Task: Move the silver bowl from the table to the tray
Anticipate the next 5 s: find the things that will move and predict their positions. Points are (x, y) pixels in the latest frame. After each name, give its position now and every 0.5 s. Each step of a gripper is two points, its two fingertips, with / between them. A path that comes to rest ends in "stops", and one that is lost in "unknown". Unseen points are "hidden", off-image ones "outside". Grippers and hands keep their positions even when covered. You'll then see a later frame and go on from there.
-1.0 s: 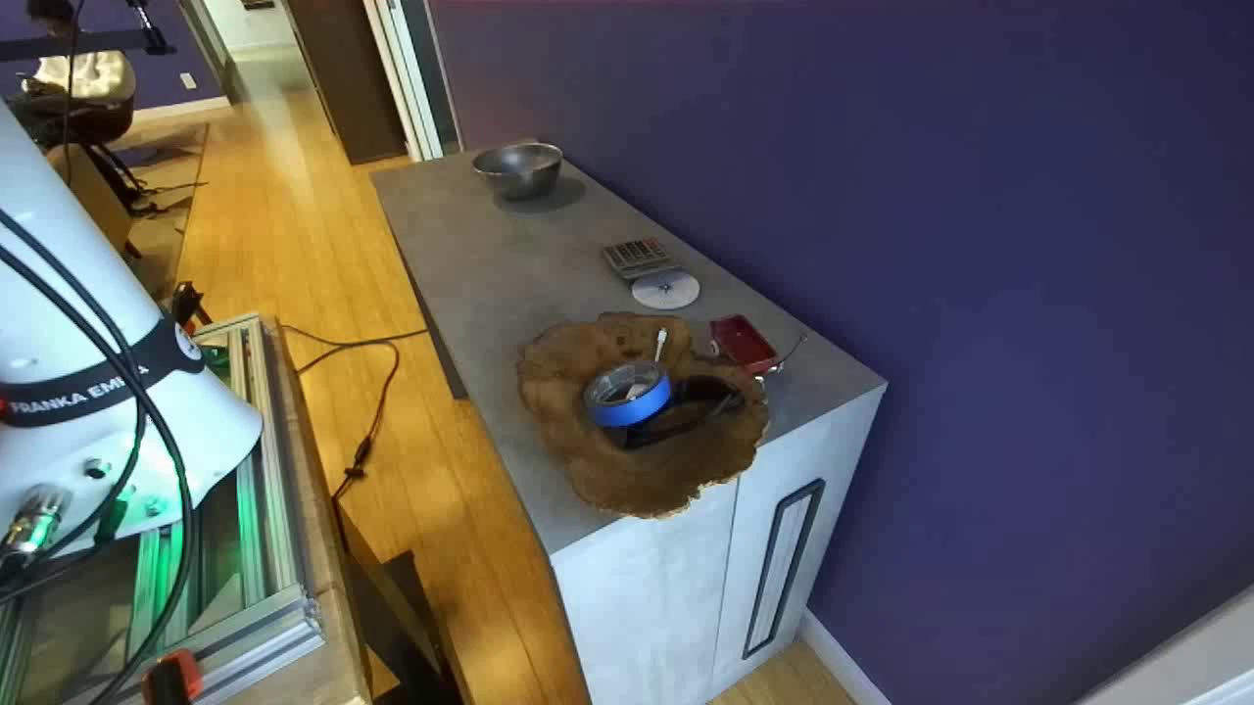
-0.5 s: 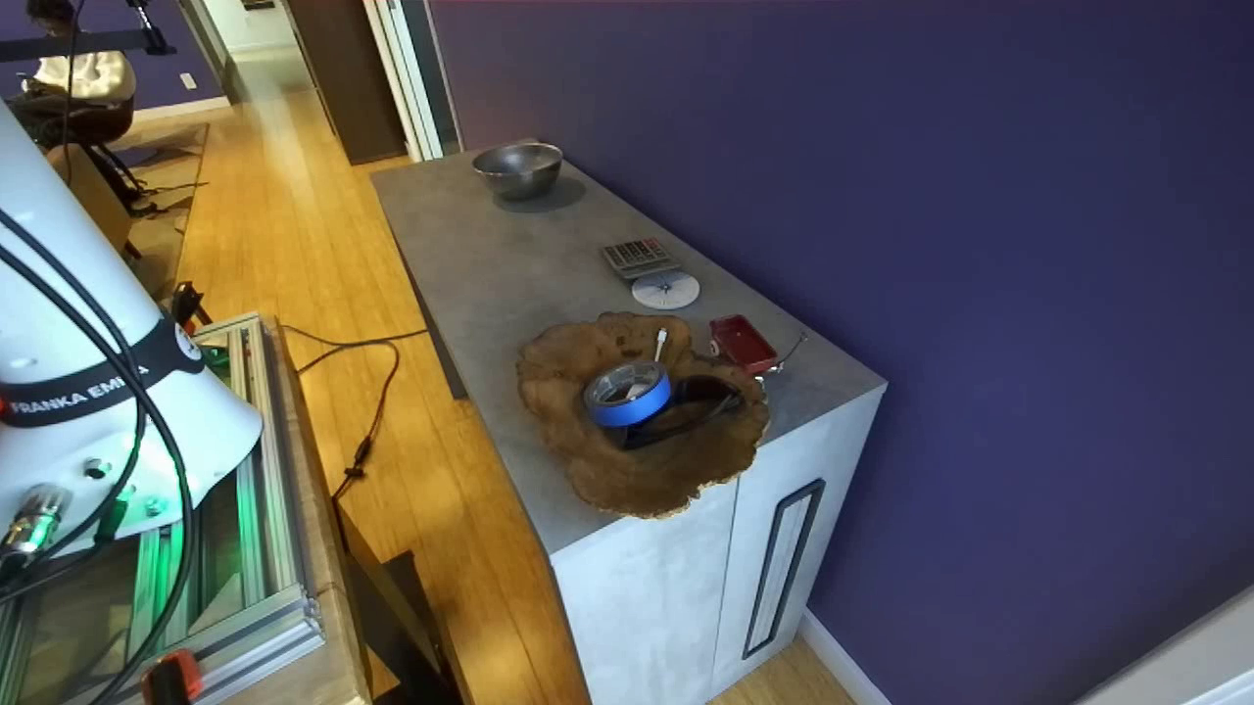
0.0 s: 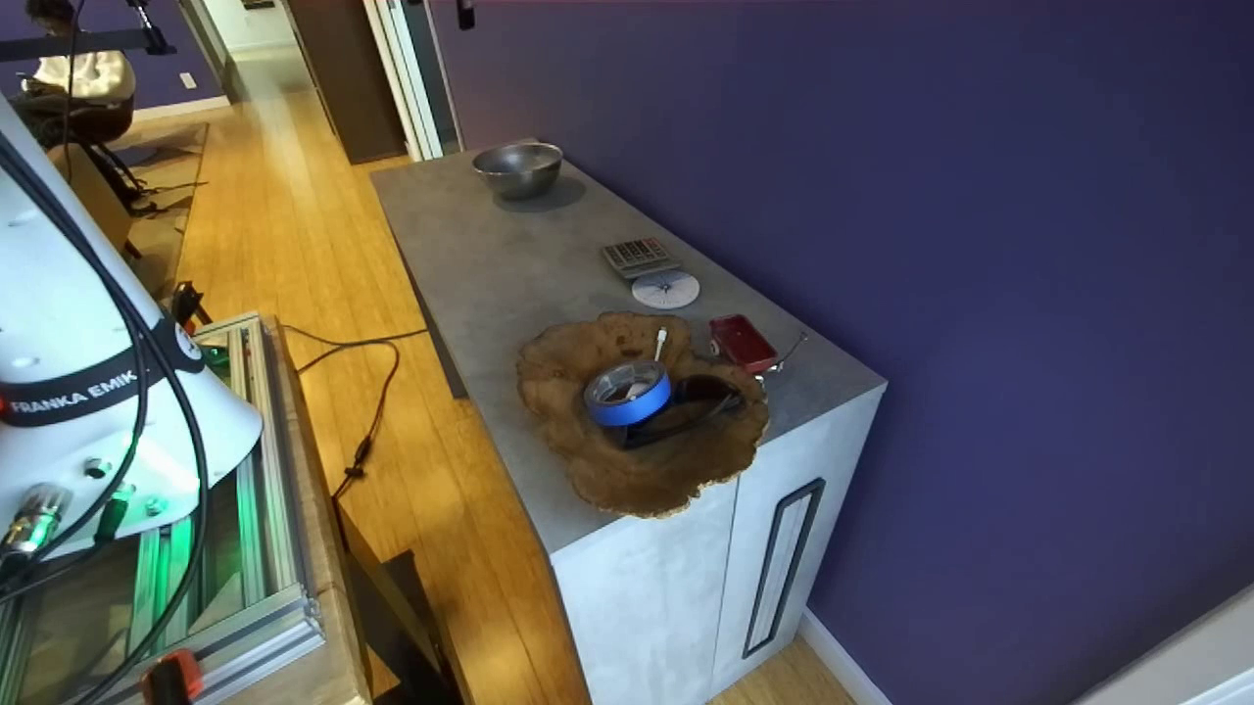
silver bowl: (517, 170) (517, 170) (517, 170) (517, 170) (517, 170) (516, 170) (512, 170) (508, 170) (491, 154) (491, 156) (518, 154)
gripper: (466, 25)/(419, 3) (479, 63)/(431, 41) (493, 114)/(460, 87) (487, 176)/(469, 145) (513, 193)/(499, 162) (517, 187)/(508, 166) (512, 181)/(511, 177) (514, 174)/(513, 171) (488, 158)/(487, 154) (493, 166)/(493, 162) (502, 172)/(501, 167)

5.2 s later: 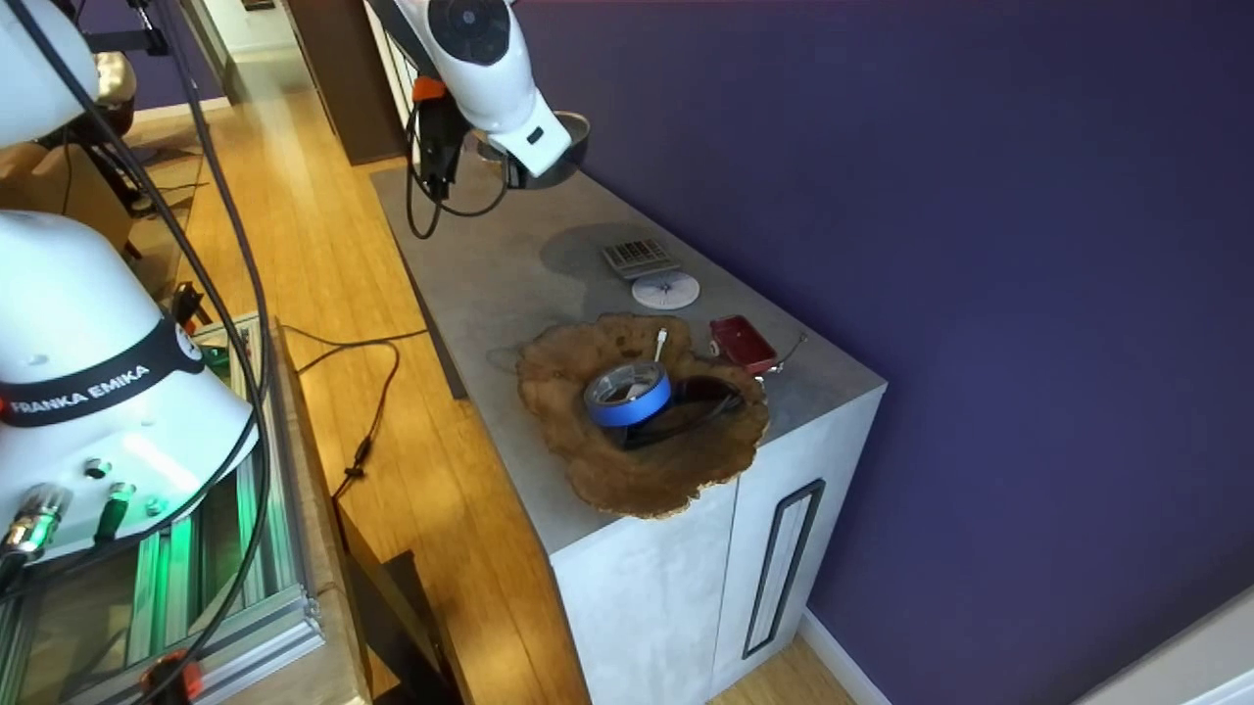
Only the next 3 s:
silver bowl: (533, 151) (583, 180) (656, 200) (670, 207) (667, 230) (691, 253) (652, 300)
gripper: (519, 170)/(519, 165) (536, 211)/(537, 205) (592, 223)/(595, 217) (602, 227)/(605, 221) (609, 253)/(611, 247) (631, 280)/(632, 272) (591, 332)/(592, 324)

